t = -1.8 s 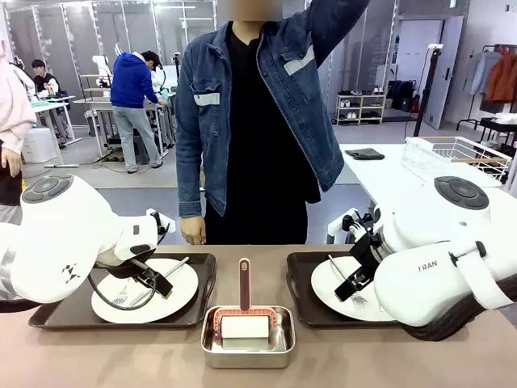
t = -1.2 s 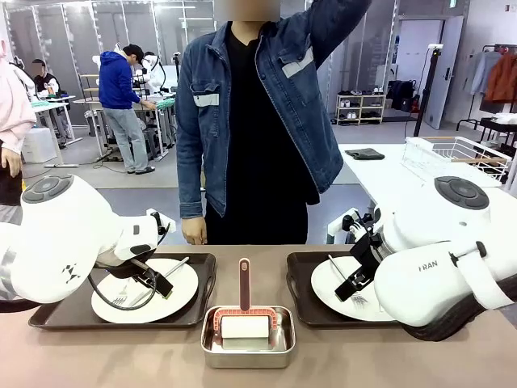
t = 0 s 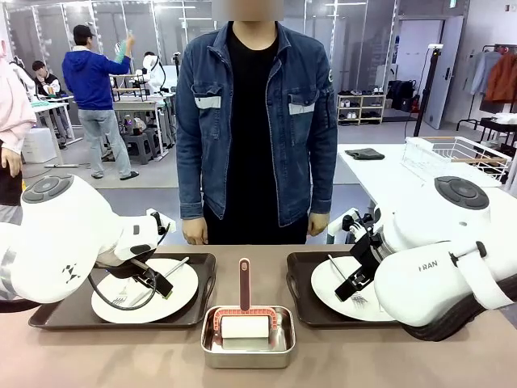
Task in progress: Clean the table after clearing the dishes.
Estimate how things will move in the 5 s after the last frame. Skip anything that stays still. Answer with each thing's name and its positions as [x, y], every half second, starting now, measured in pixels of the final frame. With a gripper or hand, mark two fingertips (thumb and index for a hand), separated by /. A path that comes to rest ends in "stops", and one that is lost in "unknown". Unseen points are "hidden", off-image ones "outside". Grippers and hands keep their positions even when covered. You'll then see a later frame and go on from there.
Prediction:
dark brown tray: [377, 289] [377, 289] [377, 289] [377, 289] [377, 289] [377, 289] [377, 289] [377, 289] [375, 286] [368, 280] [362, 274]
white plate: [364, 289] [364, 289] [364, 289] [364, 289] [364, 289] [364, 289] [364, 289] [364, 289] [362, 286] [357, 280] [352, 274]
silver fork: [348, 281] [348, 281] [348, 281] [348, 281] [348, 281] [348, 281] [348, 281] [348, 281] [346, 279] [341, 273] [336, 268]
silver knife: [379, 282] [379, 282] [379, 282] [379, 282] [379, 282] [379, 282] [379, 282] [379, 282] [377, 280] [372, 274] [367, 269]
hand on the left: [206, 241]/[200, 246] [205, 240]/[199, 245] [205, 239]/[199, 245] [206, 240]/[200, 245] [207, 240]/[201, 246] [207, 241]/[201, 246] [208, 241]/[201, 246] [217, 239]/[211, 245] [232, 239]/[226, 248] [257, 243]/[250, 258] [282, 247]/[274, 269]
hand on the right: [309, 230]/[313, 236] [304, 236]/[309, 242] [301, 240]/[306, 245] [300, 240]/[304, 245] [299, 240]/[304, 245] [299, 241]/[304, 245] [299, 241]/[304, 246] [313, 239]/[319, 245] [334, 238]/[342, 246] [368, 240]/[378, 250] [402, 241]/[414, 255]
robot's left gripper: [167, 296]/[142, 278] [174, 293]/[148, 279] [161, 242]/[146, 252] [94, 213]/[102, 242] outside/[5, 234] outside outside stops
robot's right gripper: [367, 277]/[341, 296] [357, 269]/[331, 281] [362, 247]/[344, 237] [395, 237]/[400, 206] [498, 233]/[506, 201] outside stops

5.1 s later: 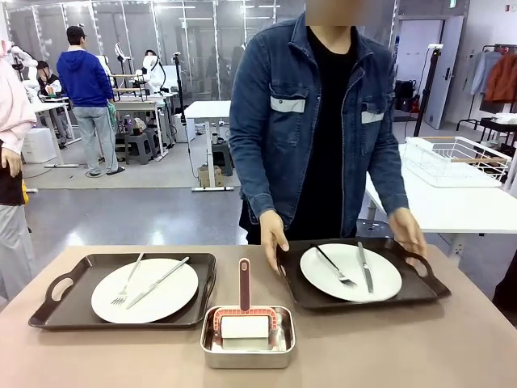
dark brown tray: [360, 273] [345, 227] [355, 194] [368, 170] hidden [388, 174] stops
white plate: [351, 272] [341, 226] [354, 193] [369, 170] hidden [387, 173] stops
silver fork: [334, 267] [328, 224] [346, 192] [365, 168] hidden hidden [380, 173] hidden hidden hidden hidden
silver knife: [366, 268] [344, 218] [353, 187] [367, 166] hidden hidden [383, 170] stops
hand on the left: [287, 248]/[279, 271] [300, 214]/[298, 240] [338, 186]/[339, 209] [372, 165]/[376, 184] outside outside [386, 174]/[383, 178] outside outside outside outside
hand on the right: [409, 242]/[421, 255] [371, 195]/[376, 207] [356, 165]/[357, 174] [349, 144]/[347, 151] outside outside outside outside outside outside outside
robot's right gripper: outside outside outside [424, 211]/[404, 189] [340, 225]/[313, 219] [297, 243]/[272, 245] [277, 247]/[256, 252] [256, 257]/[237, 267] [253, 269]/[238, 279] [248, 272]/[239, 286] [242, 273]/[235, 288]

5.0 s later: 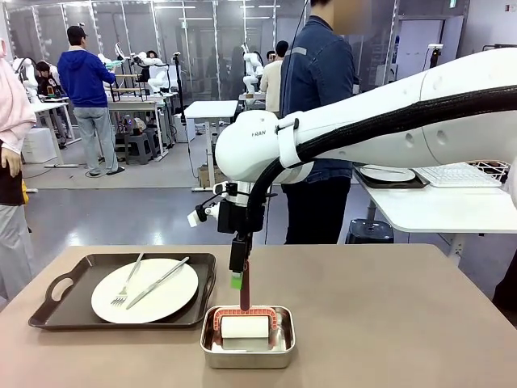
hand on the left: outside outside outside [376, 169]/[376, 174] outside outside outside outside outside outside [388, 175]/[393, 181]
robot's right gripper: [242, 273]/[235, 288] [245, 272]/[237, 287] [252, 268]/[247, 283] [253, 265]/[251, 279] [251, 270]/[249, 284] [249, 283]/[249, 283] [248, 284]/[248, 289] [247, 284]/[247, 288] [245, 285]/[245, 289] [242, 285]/[242, 289] [241, 287]/[240, 293]

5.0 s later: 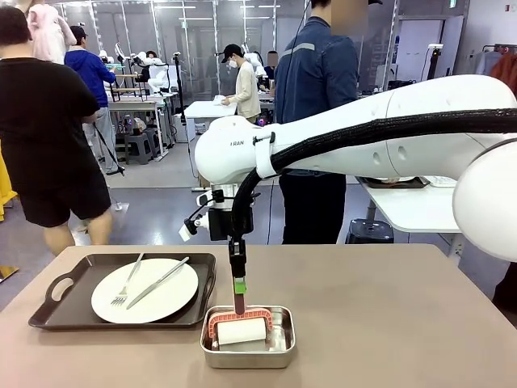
pink lint roller: [240, 314] [240, 314] [240, 314] [247, 309] [277, 297] [324, 296] [332, 300] [336, 294] [343, 279] [340, 286] [337, 292]
white plate: [387, 173] hidden hidden [388, 145] hidden [394, 145] [392, 140] [397, 141] [399, 134] [429, 135] [459, 135]
dark gray cloth: hidden hidden hidden hidden hidden [372, 136] [383, 134] [377, 137] [377, 142] hidden hidden
hand on the left: [388, 175]/[393, 181] outside outside [376, 145]/[380, 150] outside [381, 142]/[385, 148] [381, 135]/[385, 141] [385, 136]/[389, 144] [392, 128]/[393, 136] [425, 125]/[429, 130] [458, 122]/[465, 123]
robot's right gripper: [241, 287]/[240, 293] [241, 290]/[240, 294] [240, 290]/[240, 293] [248, 285]/[246, 290] [286, 268]/[279, 273] [345, 285]/[335, 287] [354, 285]/[345, 286] [362, 275]/[353, 276] [365, 269]/[358, 266] [354, 275]/[348, 270] [354, 286]/[349, 282]

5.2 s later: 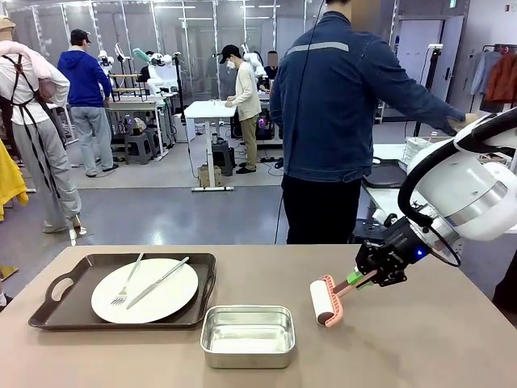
pink lint roller: [336, 295] [353, 296] [370, 296] [400, 299] [429, 299] [424, 292] [419, 286] [418, 283] [418, 284] [418, 285] [393, 280]
hand on the left: [472, 120]/[480, 120] [414, 155]/[423, 156] [357, 189]/[365, 191] [322, 209]/[331, 211] [322, 206]/[330, 209] [322, 206]/[330, 209] [322, 206]/[330, 209] [297, 211]/[304, 215] [257, 220]/[259, 225] [217, 229]/[215, 235] [242, 219]/[239, 226]
hand on the right: outside outside outside outside [351, 154]/[357, 151] outside outside outside outside [314, 213]/[316, 219] [318, 226]/[322, 232]
robot's right gripper: [356, 286]/[350, 282] [355, 280]/[350, 276] [372, 287]/[366, 282] [420, 285]/[412, 281] [462, 287]/[452, 285] [472, 285]/[462, 283] [440, 261]/[431, 260] [433, 264]/[423, 264] [433, 264]/[424, 264] [433, 264]/[424, 264] [399, 257]/[392, 259]

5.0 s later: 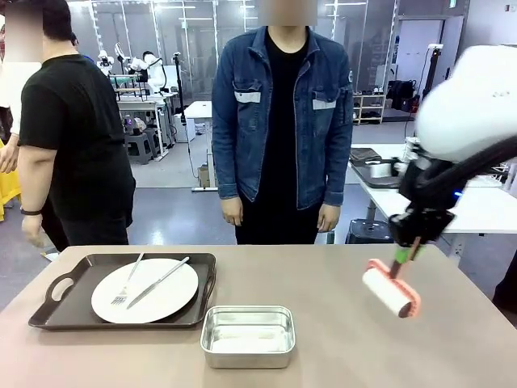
pink lint roller: [393, 280] [289, 293] [265, 297] [249, 291] [249, 293] [250, 300] [251, 307] [251, 311] stops
hand on the left: [242, 219]/[239, 226] [241, 221]/[238, 227] [226, 227]/[222, 235] [198, 235]/[193, 242] [187, 238]/[181, 245] [194, 238]/[189, 245] [202, 238]/[197, 244] [207, 238]/[202, 244] stops
hand on the right: [318, 226]/[322, 232] [328, 234]/[331, 241] [309, 237]/[313, 243] [283, 238]/[287, 244] [278, 239]/[283, 244] [284, 239]/[289, 244] [290, 240]/[295, 245] [294, 240]/[299, 245] stops
robot's right gripper: [399, 257]/[392, 259] [291, 268]/[289, 273] [256, 275]/[256, 279] [249, 263]/[248, 267] [253, 275]/[251, 279] [255, 288]/[253, 292] [258, 280]/[254, 293] [261, 272]/[256, 290] [262, 267]/[256, 287] stops

